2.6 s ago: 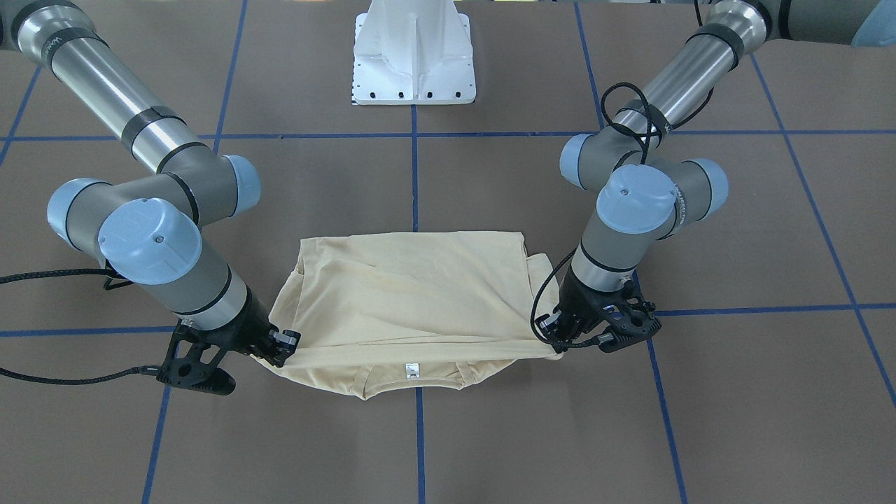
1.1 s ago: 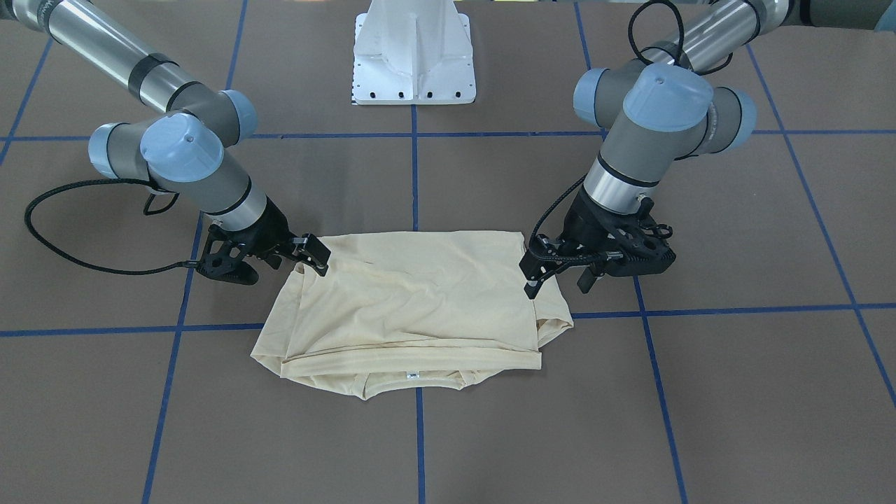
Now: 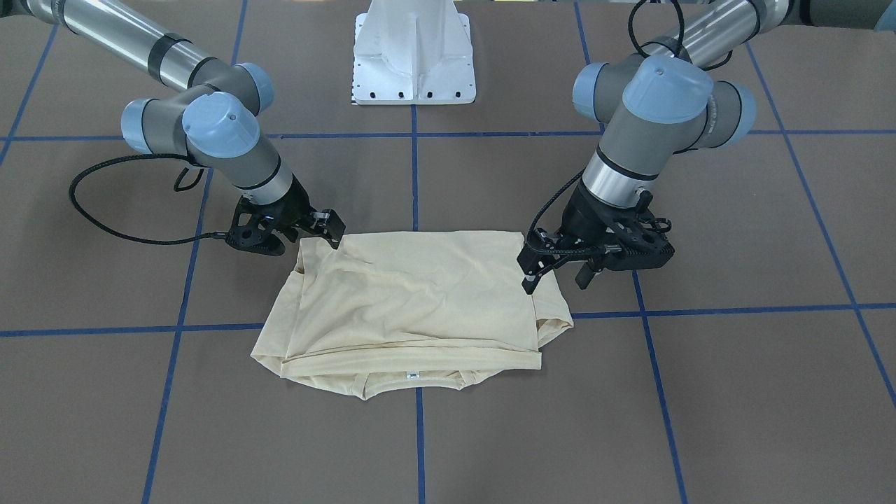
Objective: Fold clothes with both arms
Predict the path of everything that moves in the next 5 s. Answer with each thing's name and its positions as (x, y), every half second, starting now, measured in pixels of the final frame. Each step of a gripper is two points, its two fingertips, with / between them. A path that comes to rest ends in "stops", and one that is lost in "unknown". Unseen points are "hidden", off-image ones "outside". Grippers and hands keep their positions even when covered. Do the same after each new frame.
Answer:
cream folded T-shirt: (412, 309) (412, 309) (412, 309) (412, 309) (383, 279) (354, 245) (341, 214) (333, 197) stops
robot's left gripper: (577, 287)/(528, 291) (576, 287)/(527, 291) (576, 287)/(526, 290) (575, 286)/(526, 290) (574, 284)/(524, 288) (576, 284)/(527, 289) (579, 285)/(530, 291) (558, 269)/(510, 272) (483, 198)/(441, 203) (467, 168)/(430, 179) (464, 170)/(429, 183)
robot's right gripper: (336, 246)/(297, 240) (337, 242)/(298, 236) (328, 244)/(308, 241) (316, 243)/(315, 243) (295, 212)/(294, 212) (274, 151)/(273, 151) (277, 101)/(276, 100) (284, 99)/(271, 96) (272, 151)/(234, 148) (274, 178)/(229, 181) (279, 183)/(233, 187)

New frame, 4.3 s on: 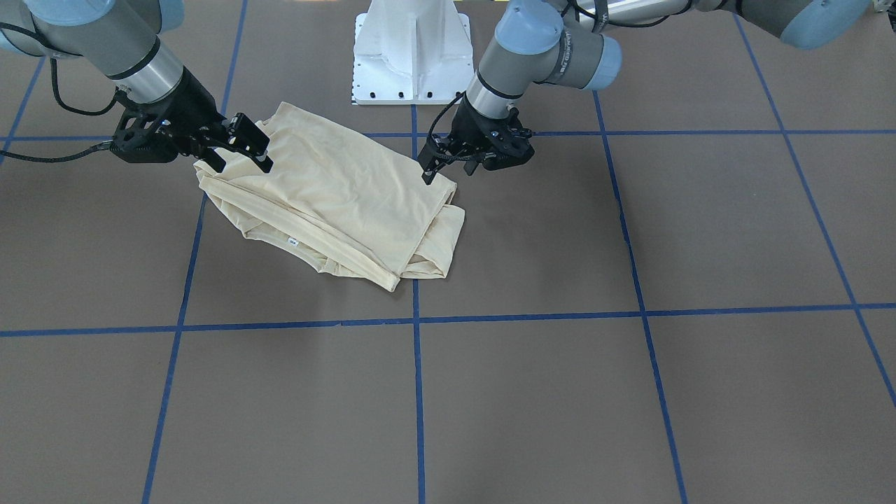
cream folded T-shirt: (333, 197) (333, 197) (333, 197) (333, 197) (336, 200) (345, 207) (355, 215) (371, 235) (388, 259) (398, 272) (398, 272)
robot's left gripper: (465, 175)/(427, 183) (470, 167)/(433, 180) (458, 175)/(425, 188) (456, 180)/(429, 191) (453, 183)/(435, 191) (446, 189)/(445, 190) (460, 218)/(459, 218) (471, 287)/(470, 287) (469, 347)/(469, 347) (497, 345)/(469, 355) (545, 300)/(496, 308)
robot's right gripper: (269, 169)/(226, 170) (278, 182)/(232, 186) (279, 184)/(233, 188) (279, 185)/(234, 188) (279, 185)/(234, 188) (279, 185)/(233, 188) (278, 186)/(232, 189) (277, 187)/(232, 189) (278, 188)/(232, 190) (285, 185)/(239, 189) (335, 175)/(286, 182)

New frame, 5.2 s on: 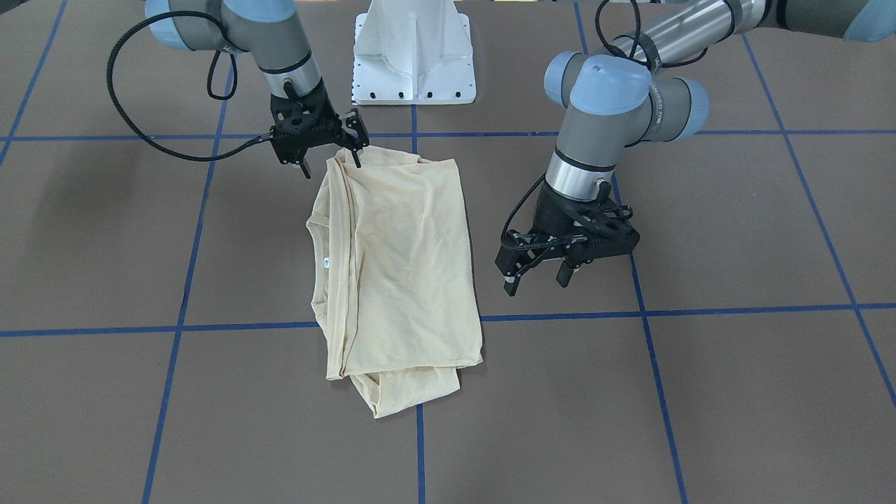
robot's right gripper: (356, 166)/(310, 177) (359, 163)/(323, 176) (355, 166)/(329, 176) (347, 167)/(332, 173) (343, 168)/(331, 172) (337, 169)/(336, 170) (331, 163)/(330, 163) (312, 163)/(312, 163) (320, 167)/(293, 171) (344, 196)/(295, 202) (340, 222)/(291, 228)

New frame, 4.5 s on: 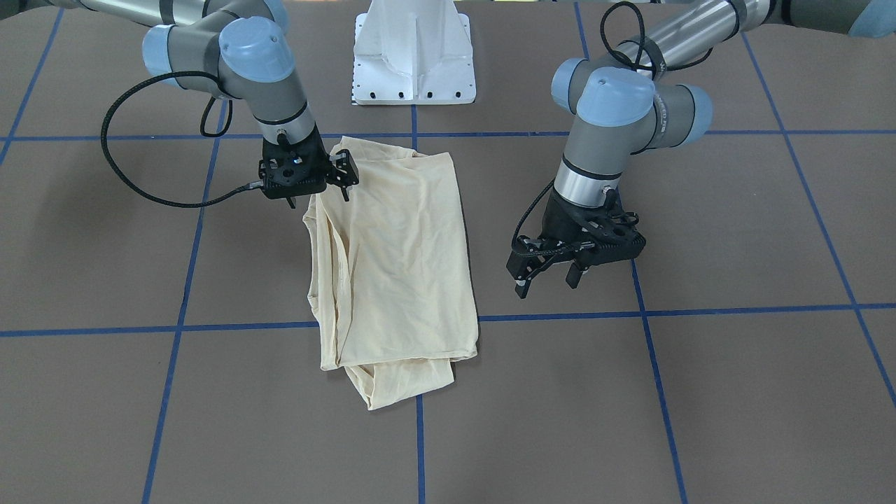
robot's right gripper: (344, 199)/(296, 205) (339, 223)/(290, 229) (337, 230)/(289, 237) (339, 234)/(292, 241) (329, 237)/(281, 244) (303, 245)/(253, 251) (325, 251)/(273, 260) (352, 283)/(299, 294) (354, 287)/(304, 298) (339, 289)/(289, 299) (321, 290)/(271, 299)

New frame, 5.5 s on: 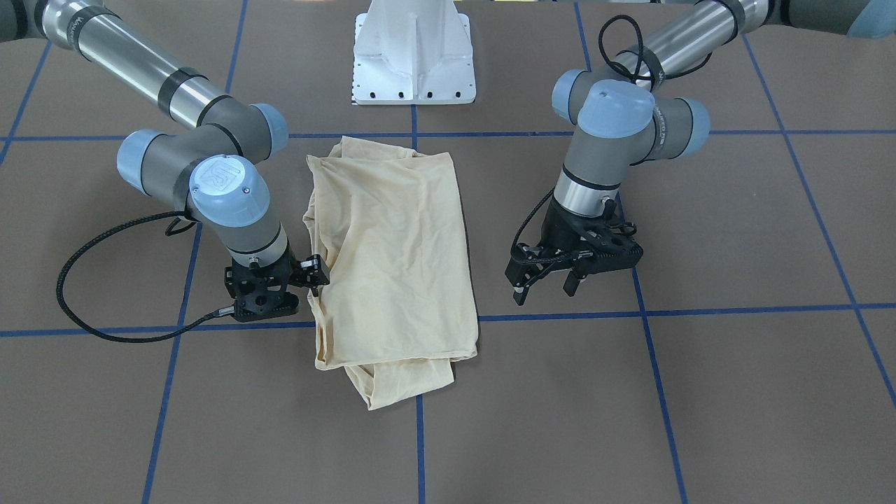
robot's left gripper: (565, 295)/(519, 302) (565, 296)/(519, 302) (562, 293)/(516, 298) (559, 291)/(513, 295) (557, 290)/(511, 294) (559, 292)/(512, 295) (558, 292)/(511, 295) (556, 288)/(509, 291) (510, 227)/(468, 227) (457, 157)/(423, 160) (455, 150)/(423, 155)
robot's right gripper: (314, 293)/(263, 301) (316, 291)/(264, 299) (316, 270)/(264, 279) (335, 295)/(283, 303) (337, 319)/(284, 329) (335, 331)/(282, 342) (292, 346)/(237, 359) (288, 333)/(232, 349) (287, 262)/(233, 273) (278, 207)/(229, 213) (290, 192)/(242, 197)

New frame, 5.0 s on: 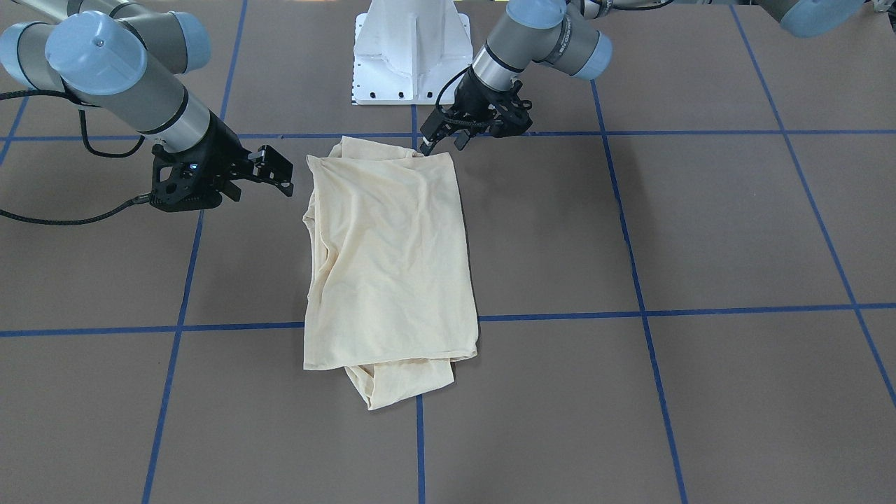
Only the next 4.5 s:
robot's left gripper: (455, 150)/(423, 154) (454, 154)/(422, 161) (450, 156)/(420, 163) (446, 159)/(422, 165) (436, 162)/(429, 164) (431, 160)/(430, 160) (424, 139)/(423, 140) stops
robot's right gripper: (290, 192)/(242, 197) (290, 192)/(242, 197) (290, 192)/(242, 196) (290, 191)/(242, 196) (290, 191)/(242, 196) (290, 191)/(242, 195) (320, 178)/(277, 172) (352, 158)/(314, 146) (357, 153)/(320, 137) (357, 160)/(320, 144)

